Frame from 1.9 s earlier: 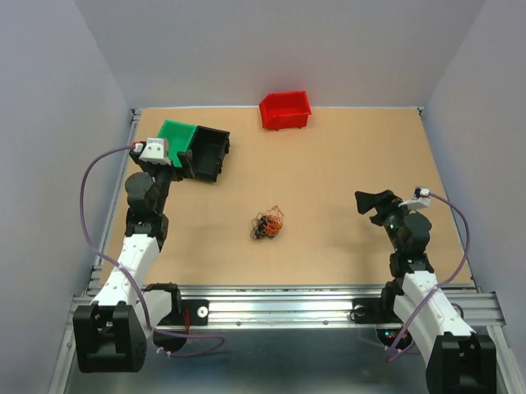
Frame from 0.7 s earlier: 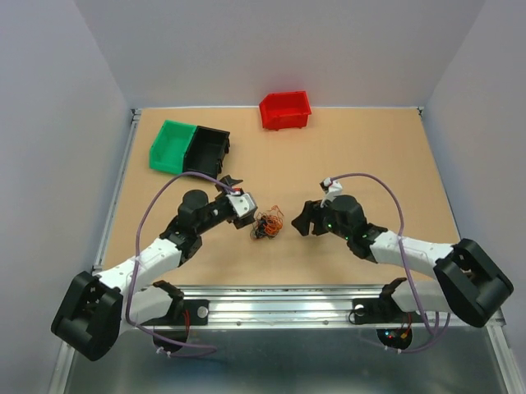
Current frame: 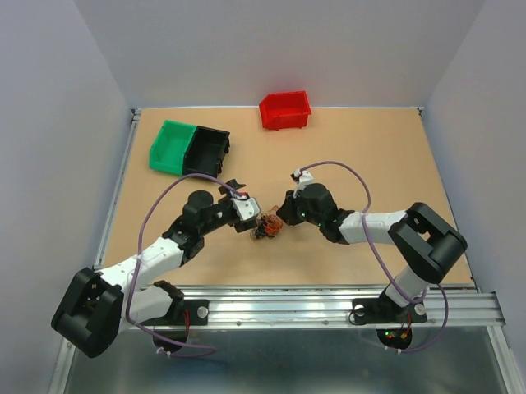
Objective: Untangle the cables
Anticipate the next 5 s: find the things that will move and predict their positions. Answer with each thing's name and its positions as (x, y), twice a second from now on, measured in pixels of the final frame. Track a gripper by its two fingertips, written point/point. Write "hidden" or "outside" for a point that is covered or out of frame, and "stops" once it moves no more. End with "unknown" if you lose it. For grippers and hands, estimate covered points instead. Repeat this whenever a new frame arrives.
orange cable: (274, 220) (275, 217) (275, 204) (268, 161) (258, 155) (235, 145) (204, 144) (207, 152) (210, 157) stops
orange cable: (274, 223) (275, 222) (273, 218) (297, 221) (291, 221) stops
robot's left gripper: (246, 186)/(257, 211) (251, 190)/(261, 216) (250, 183)/(263, 210) (255, 174)/(269, 203) (205, 150)/(232, 167) (148, 149)/(176, 147) (140, 148)/(167, 143) (144, 149)/(170, 145) (179, 143)/(206, 150) (187, 144)/(213, 155) (188, 144)/(214, 155)
robot's right gripper: (276, 212)/(277, 211) (281, 207)/(281, 207) (278, 190)/(278, 190) (272, 148)/(272, 148) (268, 148)/(268, 148) (232, 132)/(232, 132) (206, 133)/(206, 133) (204, 139)/(213, 136) (248, 134)/(260, 131) (283, 202)/(301, 199) (282, 214)/(298, 212)

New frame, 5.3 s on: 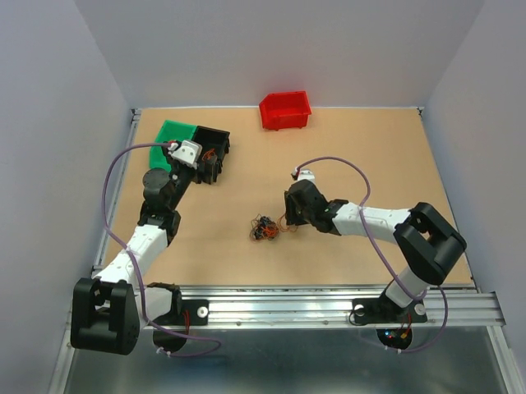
green bin: (173, 147) (173, 147) (173, 147) (173, 147) (173, 147) (173, 147) (173, 147) (173, 147) (173, 147) (177, 152) (179, 160)
orange cable: (210, 157) (210, 157) (210, 157) (210, 157) (210, 157) (210, 157) (210, 157) (210, 157) (210, 157) (215, 159) (218, 164)
orange cable: (288, 222) (291, 216) (294, 206) (269, 177) (213, 140) (202, 144) (206, 154) (208, 158) (208, 158) (214, 159) (217, 164)
robot's left gripper: (189, 144)/(215, 155) (189, 144)/(215, 156) (190, 144)/(216, 156) (170, 144)/(198, 149) (147, 146)/(174, 143) (149, 149)/(175, 146) stops
robot's right gripper: (287, 215)/(296, 214) (294, 216)/(294, 216) (305, 201)/(305, 201) (275, 164)/(275, 164) (218, 129)/(218, 129) (210, 132)/(210, 132) (207, 133)/(223, 130) (215, 140)/(232, 140) (218, 149)/(233, 150) (225, 152)/(229, 152) (227, 160)/(244, 158)

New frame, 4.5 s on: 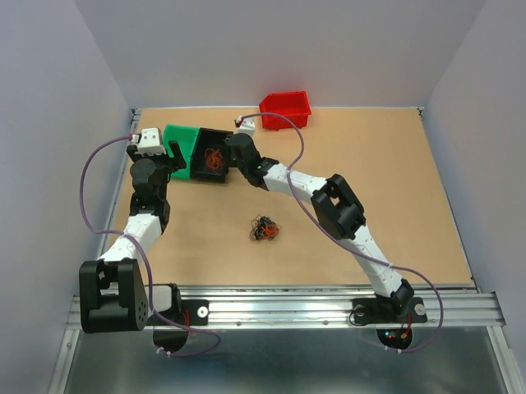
black bin: (211, 155) (215, 160) (218, 164) stops
green bin: (177, 152) (179, 160) (182, 168) stops
red bin: (285, 111) (285, 111) (285, 111) (285, 111) (285, 111) (286, 112) (296, 121) (304, 136) (298, 161) (297, 166) (297, 166)
orange cable: (215, 159) (218, 164) (221, 169) stops
orange cable: (214, 159) (217, 164) (220, 168) stops
robot's left gripper: (151, 147)/(176, 145) (152, 147)/(178, 145) (154, 146)/(180, 145) (155, 145)/(181, 145) (156, 145)/(181, 145) (156, 145)/(182, 145) (157, 145)/(182, 145) (158, 142)/(184, 143) (161, 142)/(187, 144) (174, 144)/(200, 151) (220, 157)/(240, 179)
robot's right gripper: (225, 152)/(229, 152) (227, 160)/(244, 158) (262, 129)/(283, 134) (294, 100)/(315, 112) (306, 102)/(326, 114) (305, 109)/(318, 116) (313, 109)/(317, 112) (325, 132)/(326, 132) (319, 158)/(323, 159) (326, 166)/(344, 170) (339, 187)/(361, 197)

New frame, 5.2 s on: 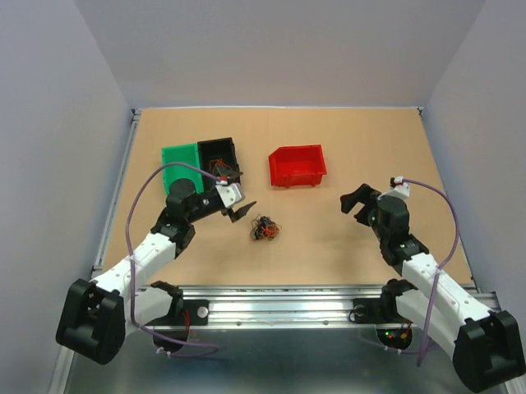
orange cable: (270, 231) (270, 231) (270, 231) (270, 231) (270, 230) (272, 226) (271, 219) (270, 215) (261, 206) (227, 179) (217, 175)
robot's left gripper: (243, 174)/(256, 201) (263, 206)/(266, 229) (267, 219)/(267, 232) (267, 207)/(268, 229) (271, 226)/(269, 244) (269, 232)/(269, 232) (271, 218)/(271, 218) (270, 215)/(270, 215) (266, 207)/(266, 207) (203, 158)/(203, 158) (180, 153)/(180, 153)
robot's right gripper: (343, 196)/(364, 205) (341, 198)/(361, 206) (341, 197)/(361, 206) (341, 198)/(361, 206) (339, 198)/(360, 206) (332, 202)/(351, 207) (302, 221)/(316, 214) (272, 238)/(283, 223) (267, 220)/(268, 219) (274, 212)/(274, 212) (278, 212)/(278, 212)

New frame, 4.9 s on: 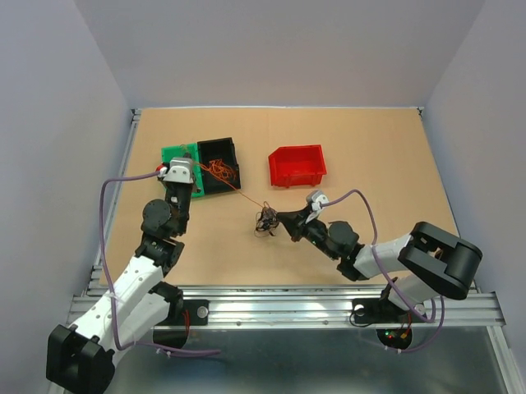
black and grey cable bundle: (267, 220) (273, 221) (279, 224) (284, 231) (284, 238) (285, 238) (286, 235) (283, 229) (282, 227) (282, 233) (282, 238)
orange cable: (217, 175) (216, 174) (219, 179) (238, 209) (239, 213) (248, 220) (248, 216) (232, 203) (210, 189) (211, 176) (212, 164)
robot's left gripper: (186, 153)/(186, 153) (141, 155)/(141, 155) (199, 158)/(203, 160) (241, 185)/(251, 212) (265, 211)/(267, 234) (266, 220)/(267, 223) (257, 195)/(257, 195) (219, 165)/(219, 165) (177, 153)/(177, 153) (162, 149)/(162, 149) (176, 137)/(176, 137)
robot's right gripper: (277, 212)/(277, 212) (282, 211)/(282, 211) (284, 213)/(284, 213) (288, 220)/(288, 220) (287, 228)/(287, 228) (288, 226)/(288, 226) (292, 223)/(292, 223) (293, 222)/(293, 222) (295, 219)/(295, 219) (303, 218)/(303, 218) (297, 221)/(309, 216)

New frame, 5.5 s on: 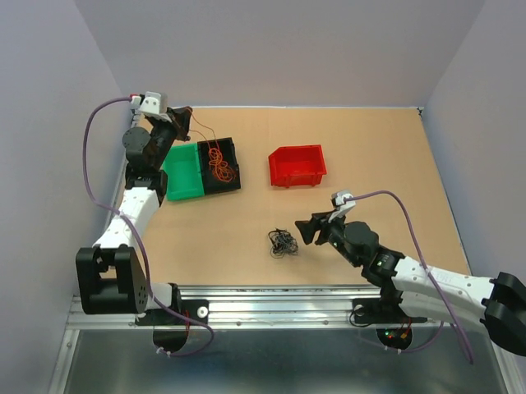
black bin: (219, 166) (219, 166) (219, 166) (219, 166) (219, 166) (219, 166) (219, 166) (213, 165) (206, 165) stops
green bin: (182, 172) (182, 172) (182, 172) (182, 172) (182, 172) (182, 172) (182, 172) (177, 173) (171, 176) stops
orange cable: (223, 171) (223, 171) (223, 171) (223, 171) (223, 171) (223, 171) (223, 171) (217, 170) (211, 169) stops
orange cable: (221, 170) (221, 170) (221, 170) (221, 170) (221, 170) (221, 170) (221, 170) (215, 169) (209, 168) stops
orange cable: (214, 152) (207, 152) (216, 158) (225, 158) (224, 163) (223, 166) (222, 169) (215, 169) (209, 167) stops
robot's left gripper: (190, 108)/(190, 108) (208, 118)/(208, 118) (210, 116)/(210, 116) (213, 112)/(213, 112) (217, 110)/(217, 110) (217, 130)/(217, 130) (207, 138)/(207, 138) (210, 150)/(210, 150) (190, 146)/(190, 146) (202, 151)/(202, 151) (189, 141)/(203, 146)
robot's right gripper: (296, 220)/(311, 214) (297, 218)/(312, 212) (297, 218)/(312, 212) (298, 216)/(313, 210) (298, 216)/(313, 210) (303, 215)/(318, 209) (306, 217)/(322, 211) stops

